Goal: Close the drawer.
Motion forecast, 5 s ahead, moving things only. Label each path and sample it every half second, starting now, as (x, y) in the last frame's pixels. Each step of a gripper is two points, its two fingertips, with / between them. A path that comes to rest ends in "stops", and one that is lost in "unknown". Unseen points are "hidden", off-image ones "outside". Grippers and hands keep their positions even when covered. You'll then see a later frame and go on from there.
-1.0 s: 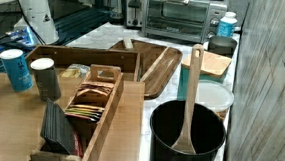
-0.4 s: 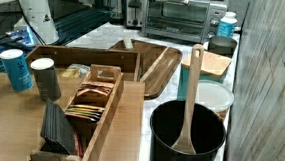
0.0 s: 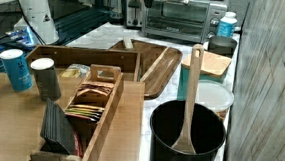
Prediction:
wooden drawer: (83, 69) (83, 69) (83, 69) (83, 69) (83, 69) (83, 69) (82, 72) (80, 74) (79, 77) hidden hidden
black robot gripper: (147, 8)/(150, 7) (149, 15)/(152, 15) (145, 25)/(148, 24) (132, 36)/(135, 35) (119, 47)/(122, 47) (101, 51)/(103, 51) (97, 54)/(99, 54) (97, 57)/(99, 56) (97, 60)/(98, 59) (92, 66)/(95, 65) (88, 72)/(91, 70)

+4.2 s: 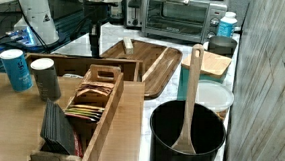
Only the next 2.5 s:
black robot gripper: (95, 63)/(97, 61) (91, 69)/(93, 67) (87, 74)/(89, 73) (83, 80)/(85, 79) stops

